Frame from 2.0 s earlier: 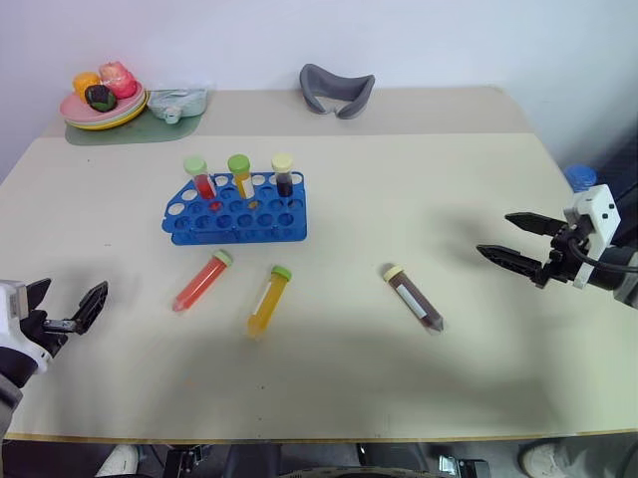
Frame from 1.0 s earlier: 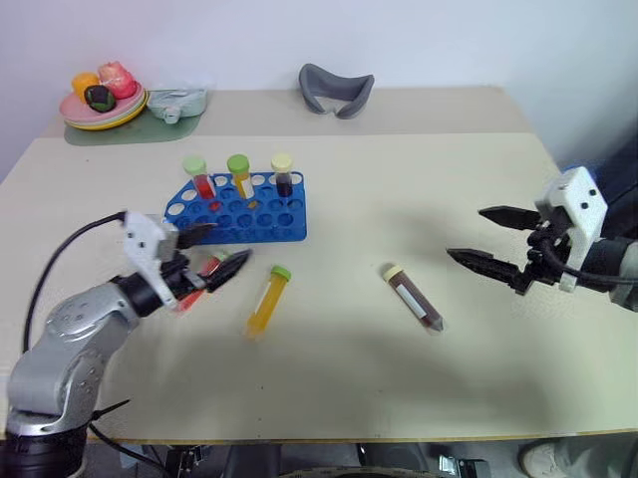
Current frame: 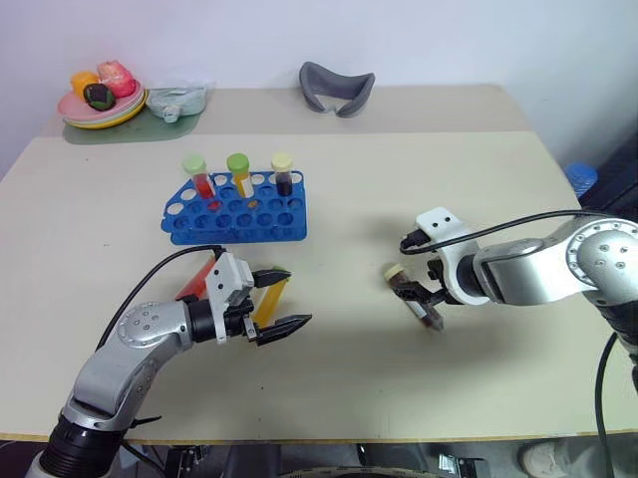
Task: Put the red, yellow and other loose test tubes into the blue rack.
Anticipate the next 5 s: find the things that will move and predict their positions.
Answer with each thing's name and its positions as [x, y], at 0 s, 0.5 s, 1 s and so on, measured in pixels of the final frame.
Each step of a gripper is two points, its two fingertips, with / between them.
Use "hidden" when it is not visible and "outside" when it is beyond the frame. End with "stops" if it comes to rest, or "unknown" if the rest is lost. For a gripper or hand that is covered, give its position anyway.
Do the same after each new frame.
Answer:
brown test tube with cream cap: [414, 299] [414, 299] [414, 299] [398, 286] [320, 220] [270, 186] [267, 190] [266, 197] [271, 209] stops
left gripper: [291, 274]/[312, 316] [288, 271]/[310, 314] [285, 268]/[308, 312] [275, 260]/[301, 301] [220, 242]/[256, 268] [191, 235]/[232, 252] [192, 236]/[233, 252] [193, 236]/[233, 252] [206, 233]/[245, 251] [226, 247]/[264, 270] [226, 275]/[265, 296]
right gripper: [424, 271]/[394, 291] [422, 275]/[395, 291] [420, 280]/[397, 292] [403, 269]/[382, 278] [325, 201]/[302, 212] [274, 166]/[250, 176] [271, 172]/[248, 182] [273, 175]/[245, 189] [309, 164]/[271, 197] [355, 185]/[328, 228] [357, 225]/[340, 278]

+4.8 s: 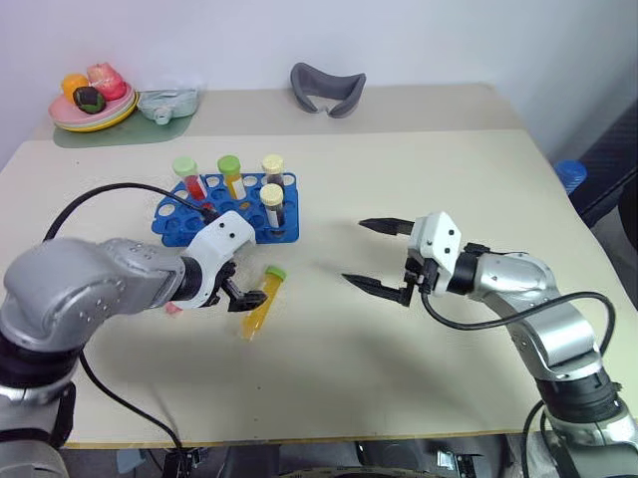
brown test tube with cream cap: [274, 209] [277, 209] [280, 209] [282, 209] [282, 209] [282, 209] [286, 209] [288, 208] [290, 208] stops
yellow test tube with green cap: [262, 303] [254, 298] [246, 293] [243, 291] [245, 292] [229, 293] [205, 275] [204, 213] [226, 189] [247, 187] [252, 186]
blue test tube rack: [228, 210] [232, 210] [235, 209] [237, 209] [237, 209] [237, 209] [240, 208] [242, 207] [242, 207] [242, 207] [247, 205]
left gripper: [227, 274]/[265, 297] [225, 276]/[264, 295] [223, 278]/[262, 294] [227, 281]/[258, 292] [234, 283]/[254, 289] [222, 281]/[242, 288] [196, 263]/[220, 269] [191, 202]/[218, 203] [213, 177]/[238, 177] [235, 176]/[259, 177] [240, 174]/[267, 181]
right gripper: [358, 222]/[341, 275] [355, 230]/[339, 283] [353, 237]/[338, 292] [350, 243]/[336, 298] [348, 244]/[333, 299] [347, 244]/[332, 299] [344, 245]/[330, 301] [340, 238]/[324, 291] [340, 234]/[319, 282] stops

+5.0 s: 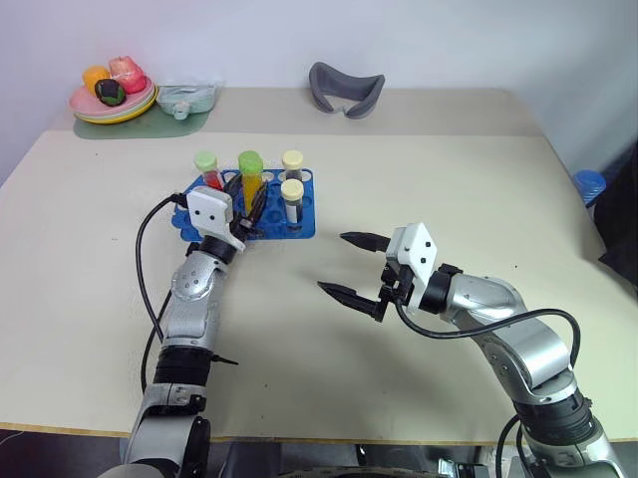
yellow test tube with green cap: [252, 186] [251, 196] [249, 204] [243, 204] stops
red test tube with light green cap: [204, 276] [204, 276] [203, 276] [197, 278] [197, 278] [195, 280] [181, 291] [173, 280] [181, 234] [189, 187] [193, 191]
left gripper: [240, 174]/[267, 181] [200, 191]/[238, 207] [172, 215]/[217, 237] [181, 250]/[221, 272] [177, 261]/[214, 282] [185, 267]/[207, 279] [172, 279]/[193, 290] [165, 269]/[187, 278] [171, 226]/[194, 229] [176, 182]/[201, 180] [180, 186]/[205, 184]
right gripper: [339, 235]/[317, 283] [348, 239]/[329, 289] [353, 242]/[338, 294] [348, 245]/[334, 296] [346, 252]/[332, 304] [344, 257]/[331, 311] [342, 260]/[330, 315] [341, 259]/[328, 314] [337, 245]/[318, 297] [333, 231]/[309, 280] [332, 230]/[308, 279]

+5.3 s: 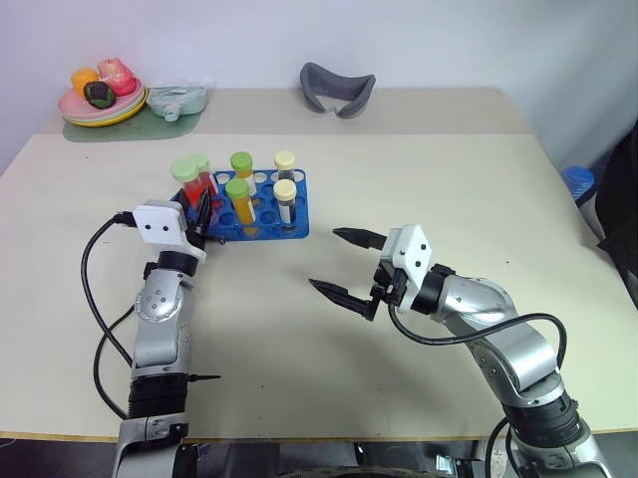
red test tube with light green cap: [196, 193] [192, 192] [213, 188] [222, 191] [226, 189] [227, 188] [228, 188] [220, 187] [184, 202] [174, 273] [176, 284]
left gripper: [183, 188]/[207, 186] [178, 187]/[203, 186] [169, 188]/[221, 193] [177, 188]/[226, 193] [195, 188]/[238, 198] [203, 190]/[237, 199] [210, 193]/[236, 200] [205, 193]/[228, 199] [169, 206]/[194, 211] [157, 271]/[183, 279] [139, 274]/[180, 293]

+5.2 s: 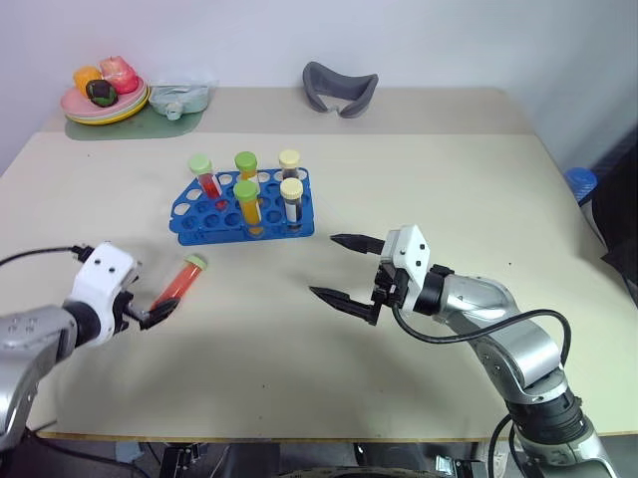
red test tube with light green cap: [176, 288] [173, 288] [173, 288] [169, 288] [142, 277] [161, 176] [197, 188] [203, 189] [202, 192] [209, 195] [211, 203]
left gripper: [132, 276]/[179, 299] [145, 269]/[185, 292] [154, 271]/[189, 293] [157, 273]/[185, 287] [135, 263]/[157, 271] [146, 167]/[174, 168] [183, 179]/[207, 181] [189, 181]/[214, 183] [189, 185]/[213, 186] [194, 187]/[220, 189] [131, 225]/[170, 232]
right gripper: [329, 237]/[308, 288] [330, 256]/[316, 312] [328, 265]/[318, 324] [326, 266]/[316, 324] [328, 272]/[318, 331] [333, 253]/[319, 307] [336, 250]/[319, 303] [336, 249]/[319, 301] [335, 249]/[317, 302] [335, 249]/[317, 302] [390, 235]/[369, 279]

